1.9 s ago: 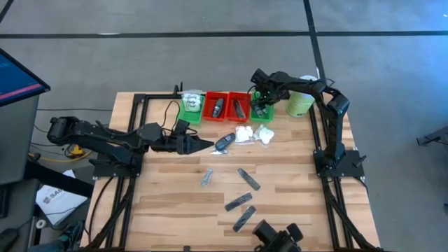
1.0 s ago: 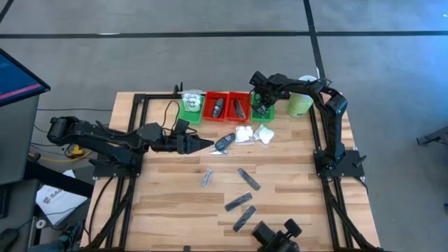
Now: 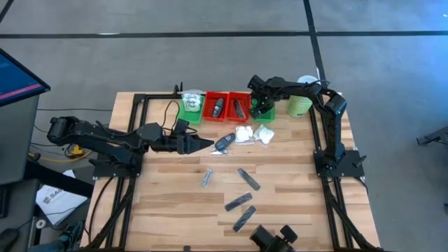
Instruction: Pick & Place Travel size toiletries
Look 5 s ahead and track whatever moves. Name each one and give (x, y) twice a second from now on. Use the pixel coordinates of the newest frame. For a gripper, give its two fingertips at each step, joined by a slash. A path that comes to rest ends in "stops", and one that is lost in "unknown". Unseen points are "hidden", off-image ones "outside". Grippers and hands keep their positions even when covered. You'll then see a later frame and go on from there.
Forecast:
wrapped black comb: (249, 179) (249, 179) (249, 179) (249, 179) (249, 179) (249, 179) (249, 179) (249, 180) (247, 179) (236, 171) (233, 168)
robot's left gripper: (214, 143)/(211, 144) (214, 143)/(211, 144) (214, 150)/(208, 153) (213, 152)/(211, 159) (206, 159)/(206, 168) (204, 175)/(204, 181) (231, 183)/(231, 183) (241, 175)/(241, 175) (240, 173)/(240, 173) (229, 163)/(229, 163) (226, 162)/(226, 162)
robot's right gripper: (262, 111)/(262, 111) (263, 97)/(263, 97) (252, 80)/(252, 80) (254, 104)/(254, 104) (251, 138)/(251, 138) (245, 170)/(245, 170) (261, 181)/(261, 181) (267, 188)/(267, 188) (267, 187)/(267, 187) (264, 185)/(264, 185) (249, 173)/(249, 173)

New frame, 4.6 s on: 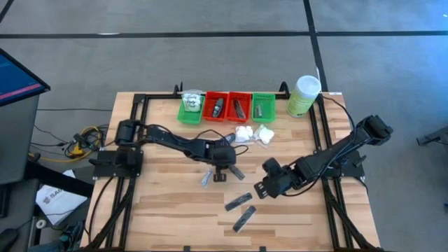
wrapped black comb: (234, 169) (233, 168) (234, 170) (230, 172) (230, 172) (230, 172) (230, 172) (230, 173) (230, 173) (231, 166) (246, 126)
robot's left gripper: (229, 164)/(229, 164) (224, 161)/(224, 161) (225, 163)/(225, 163) (219, 170)/(219, 170) (222, 173)/(222, 173) (223, 171)/(223, 171) (217, 173)/(217, 173) (216, 173)/(216, 173) (216, 173)/(216, 173) (218, 170)/(218, 171) (209, 141)/(209, 141)
robot's right gripper: (261, 183)/(261, 183) (245, 173)/(245, 173) (246, 173)/(246, 173) (248, 173)/(248, 173) (246, 175)/(246, 175) (244, 167)/(245, 165) (242, 167)/(245, 160) (238, 176)/(241, 171) (235, 182)/(237, 179) (238, 175)/(238, 175) (252, 129)/(252, 129)

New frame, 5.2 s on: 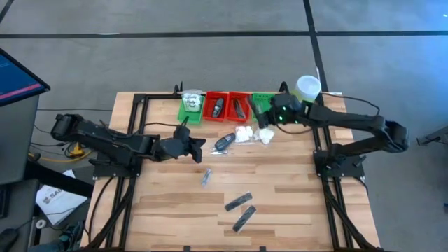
wrapped black comb: (253, 108) (240, 107) stops
robot's left gripper: (206, 140)/(206, 140) (206, 141)/(207, 142) (207, 144)/(207, 144) (207, 143)/(207, 143) (207, 143)/(207, 143) (207, 143)/(207, 143) (208, 147)/(208, 147) (208, 153)/(208, 153) (208, 170)/(208, 170) (208, 179)/(208, 179) (202, 172)/(211, 178)
robot's right gripper: (256, 118)/(256, 118) (244, 108)/(244, 108) (238, 111)/(238, 111) (242, 114)/(242, 114) (239, 113)/(240, 112) (231, 104)/(238, 100) (232, 113)/(238, 106) (238, 136)/(241, 129) (242, 155)/(245, 151) (237, 143)/(238, 141) (234, 145)/(235, 143)

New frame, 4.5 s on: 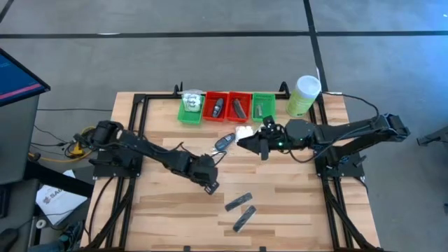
small wrapped toothpaste tube: hidden hidden hidden hidden (223, 150) (225, 146) (229, 139) (230, 138) stops
robot's left gripper: (208, 179)/(208, 179) (202, 172)/(211, 178) (201, 175)/(205, 180) (205, 178)/(206, 180) (216, 163)/(217, 164) (224, 146)/(225, 147) (228, 141)/(229, 142) (230, 141)/(231, 142) stops
robot's right gripper: (237, 143)/(238, 141) (234, 145)/(235, 143) (234, 145)/(235, 143) (234, 145)/(235, 144) (234, 145)/(235, 143) (234, 141)/(234, 139) (234, 141)/(235, 138) (233, 142)/(234, 136) (229, 138)/(230, 133) stops

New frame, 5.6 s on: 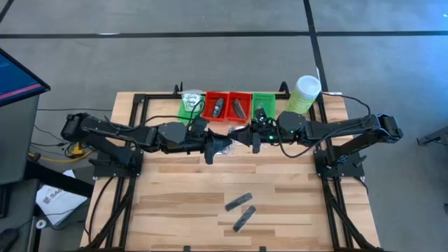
small wrapped toothpaste tube: (231, 135) (236, 127) (243, 118) (251, 108) (255, 109) (259, 111) (263, 112) (266, 111) (267, 111) hidden hidden
robot's left gripper: (230, 138)/(232, 141) (227, 137)/(230, 143) (226, 130)/(230, 136) (216, 118)/(219, 125) (210, 120)/(213, 126) (210, 119)/(212, 125) (210, 119)/(212, 125) (210, 119)/(212, 125) (209, 118)/(212, 124) (209, 118)/(212, 123) (214, 125)/(216, 130)
robot's right gripper: (228, 134)/(228, 134) (236, 125)/(237, 124) (249, 108)/(251, 108) (252, 107)/(254, 107) (259, 107)/(261, 106) (261, 108)/(263, 107) (259, 110)/(266, 107) (247, 100)/(255, 96) (235, 90)/(236, 90) (232, 98)/(232, 98) (234, 114)/(234, 114)

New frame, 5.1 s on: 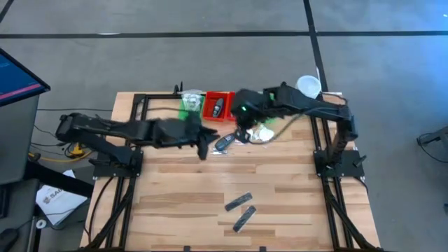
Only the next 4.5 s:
robot's left gripper: (218, 132)/(220, 136) (234, 175)/(234, 175) (239, 203)/(239, 203) (224, 193)/(224, 193) (228, 191)/(228, 191) (226, 200)/(226, 200) (227, 201)/(227, 201) (233, 199)/(233, 199) (232, 199)/(232, 199) (234, 195)/(234, 195)
robot's right gripper: (237, 120)/(237, 120) (258, 143)/(258, 143) (259, 162)/(259, 162) (254, 167)/(254, 167) (252, 178)/(252, 178) (245, 195)/(245, 195) (252, 188)/(252, 188) (245, 189)/(245, 189) (253, 197)/(253, 197) (253, 197)/(253, 197)

